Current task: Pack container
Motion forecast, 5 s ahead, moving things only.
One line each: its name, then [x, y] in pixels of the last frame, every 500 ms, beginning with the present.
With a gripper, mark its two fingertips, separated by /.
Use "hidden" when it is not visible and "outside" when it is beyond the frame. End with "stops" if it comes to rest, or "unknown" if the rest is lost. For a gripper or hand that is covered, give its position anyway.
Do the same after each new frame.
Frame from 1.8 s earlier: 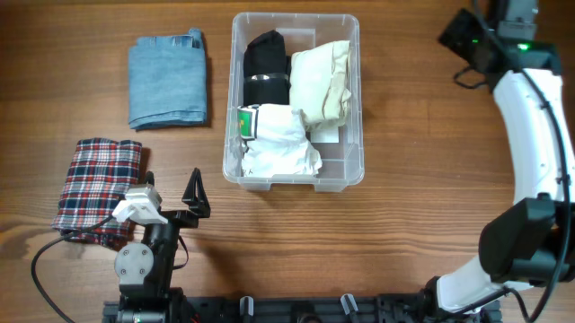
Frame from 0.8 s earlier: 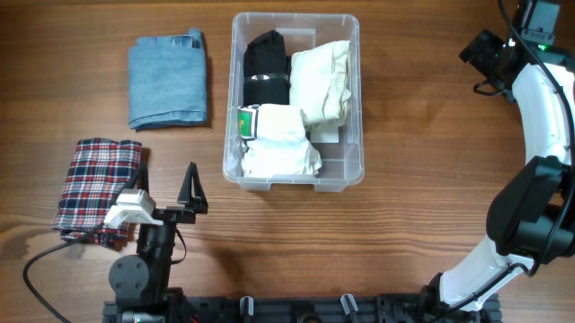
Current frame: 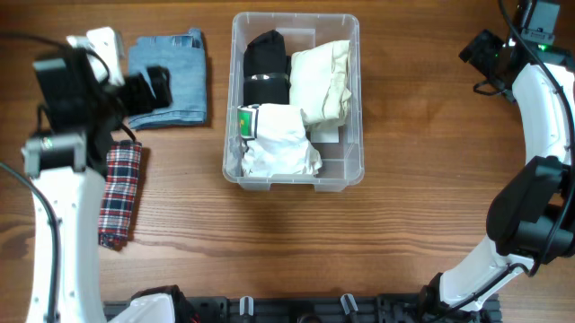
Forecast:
folded blue jeans: [167, 80] [167, 80] [167, 80] [167, 80] [167, 80] [170, 80] [177, 78] [184, 76] [222, 73] [259, 70] [289, 69]
robot's left gripper: [117, 78]/[166, 71] [94, 99]/[137, 84] [90, 83]/[132, 68] [116, 82]/[150, 67] [127, 99]/[158, 82] [142, 97]/[167, 80] [157, 95]/[161, 92] [154, 78]/[155, 77] [146, 41]/[147, 41] [278, 69]/[279, 69] [275, 67]/[280, 66]

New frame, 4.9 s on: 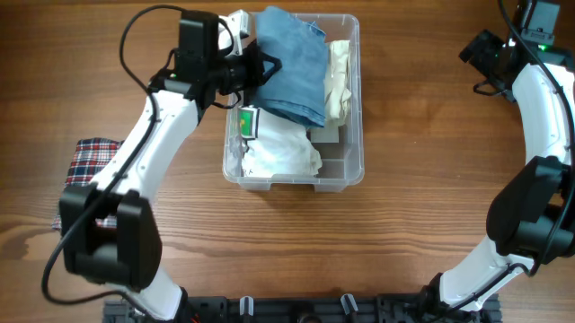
robot's left gripper: [276, 64]/[278, 64] [263, 70]/[282, 65] [245, 27]/[263, 26] [270, 82]/[270, 82] [267, 60]/[267, 60] [303, 48]/[303, 48] [298, 54]/[306, 54] [177, 76]/[224, 70] [113, 149]/[159, 128] [98, 191]/[137, 171] [111, 194]/[111, 194]

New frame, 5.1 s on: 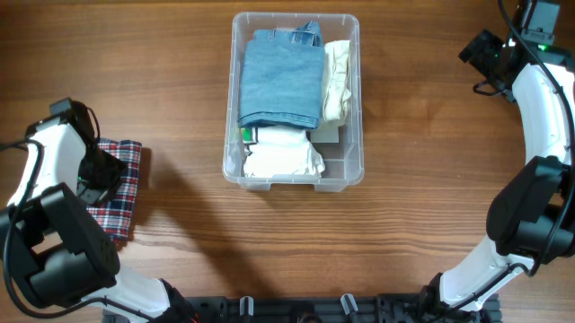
folded plaid cloth: [99, 191] [102, 158] [107, 146] [107, 144] [107, 144] [121, 126] [125, 121] [125, 121] [129, 116] [134, 114] [185, 101]
robot's left gripper: [113, 198]/[113, 198] [117, 154]/[117, 154] [150, 113]/[152, 111] [64, 159]/[87, 130] [86, 178]/[101, 148] [102, 153]/[118, 127] [86, 154]/[102, 128] [103, 144]/[117, 120] [110, 133]/[123, 111] [120, 127]/[123, 121] [103, 95]/[105, 91]

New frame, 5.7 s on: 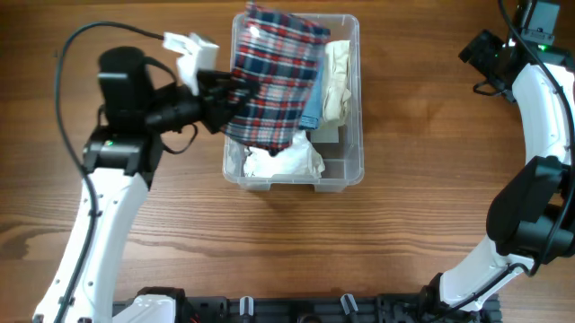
folded plaid cloth: [274, 79] [282, 93] [288, 114] [289, 149] [289, 149] [289, 149] [289, 149] [289, 149] [289, 140] [293, 128] [295, 130]
robot's left gripper: [252, 81]/[258, 86] [279, 104]/[284, 112] [267, 106]/[275, 115] [268, 103]/[278, 117] [274, 103]/[294, 133] [237, 133]/[237, 133] [268, 174]/[268, 174] [280, 183]/[280, 183] [272, 158]/[272, 158] [288, 107]/[288, 107] [306, 115]/[308, 115]

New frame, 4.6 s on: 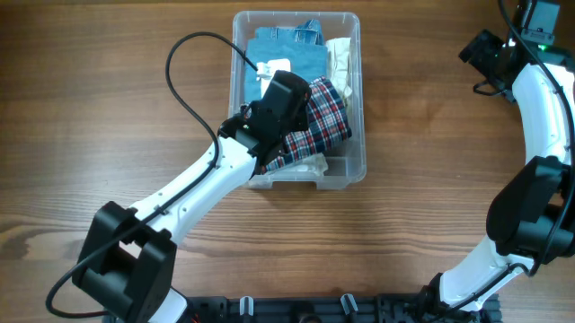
robot's left gripper: [292, 100]/[292, 100] [307, 121]/[310, 122] [288, 112]/[294, 114] [251, 115]/[254, 115] [279, 71]/[282, 71] [310, 98]/[314, 98] [300, 100]/[305, 100] [282, 124]/[286, 124] [274, 119]/[278, 119] [263, 133]/[265, 133] [269, 91]/[273, 91]

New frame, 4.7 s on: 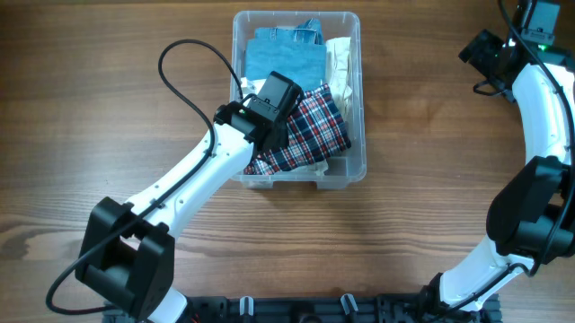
robot's left gripper: [262, 132]/[265, 131] [288, 84]/[292, 83] [305, 99]/[319, 99] [257, 93]/[308, 95] [242, 123]/[292, 128] [191, 134]/[234, 126] [158, 165]/[200, 162] [147, 166]/[193, 165] [151, 171]/[195, 169] stops

